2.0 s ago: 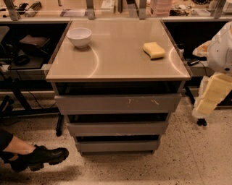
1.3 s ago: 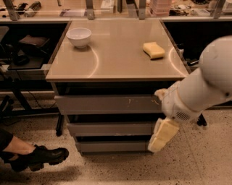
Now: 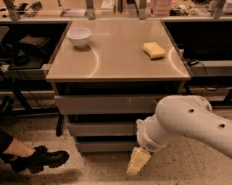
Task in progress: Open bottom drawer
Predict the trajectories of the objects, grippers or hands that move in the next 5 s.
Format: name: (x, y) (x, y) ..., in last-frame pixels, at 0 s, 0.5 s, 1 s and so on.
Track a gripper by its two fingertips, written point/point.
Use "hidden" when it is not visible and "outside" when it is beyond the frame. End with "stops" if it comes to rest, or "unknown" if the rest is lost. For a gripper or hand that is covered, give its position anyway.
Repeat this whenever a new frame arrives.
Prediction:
robot gripper: (137, 121)/(129, 173) (133, 121)/(124, 170) (129, 121)/(119, 167) (130, 122)/(120, 168) (137, 126)/(123, 165) (145, 131)/(127, 161) (144, 140)/(125, 167) (137, 145)/(118, 172) (135, 145)/(115, 171) (135, 144)/(115, 169) (138, 146)/(117, 171)

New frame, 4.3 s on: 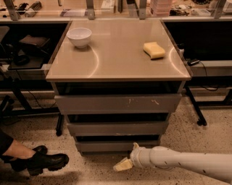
robot gripper: (134, 143)/(114, 169) (137, 145)/(116, 171) (139, 146)/(117, 171) (141, 146)/(118, 170) (142, 146)/(119, 170) (143, 143)/(121, 168) (144, 135)/(124, 161) (141, 136)/(121, 159) (140, 136)/(120, 159) (139, 134)/(120, 155) (139, 133)/(120, 152)

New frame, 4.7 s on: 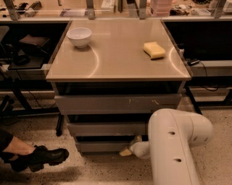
robot gripper: (139, 134)/(120, 154) (139, 133)/(120, 152) (139, 133)/(120, 150) (139, 133)/(120, 149) (139, 133)/(121, 150) (139, 133)/(122, 151) (139, 134)/(121, 152) (139, 136)/(122, 152) (137, 138)/(124, 151) (135, 140)/(124, 151) (133, 141)/(125, 152)

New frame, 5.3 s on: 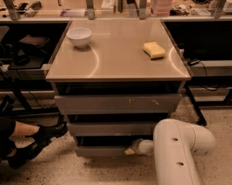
grey drawer: (118, 147) (118, 148) (118, 149) (118, 150) (118, 152) (118, 153) (118, 154) (118, 154) (118, 154) (118, 155) (118, 156)
robot gripper: (132, 142)/(125, 152) (131, 144)/(125, 154) (131, 146)/(125, 156) (131, 149)/(126, 159) (132, 152)/(127, 162) (132, 154)/(126, 164) (132, 156)/(126, 166) (131, 156)/(126, 166) (131, 156)/(126, 166) (131, 157)/(126, 167) (132, 161)/(128, 170)

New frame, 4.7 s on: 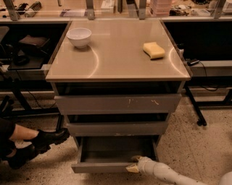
grey drawer: (118, 155) (118, 157) (118, 157) (118, 158) stops
robot gripper: (131, 158)/(126, 168) (133, 162)/(129, 171) (134, 163)/(129, 172) (134, 165)/(129, 174) (134, 165)/(129, 174) (134, 166)/(130, 175) (134, 168)/(130, 176) (135, 170)/(130, 178) (135, 169)/(131, 178) (136, 168)/(131, 177) (138, 164)/(132, 176)

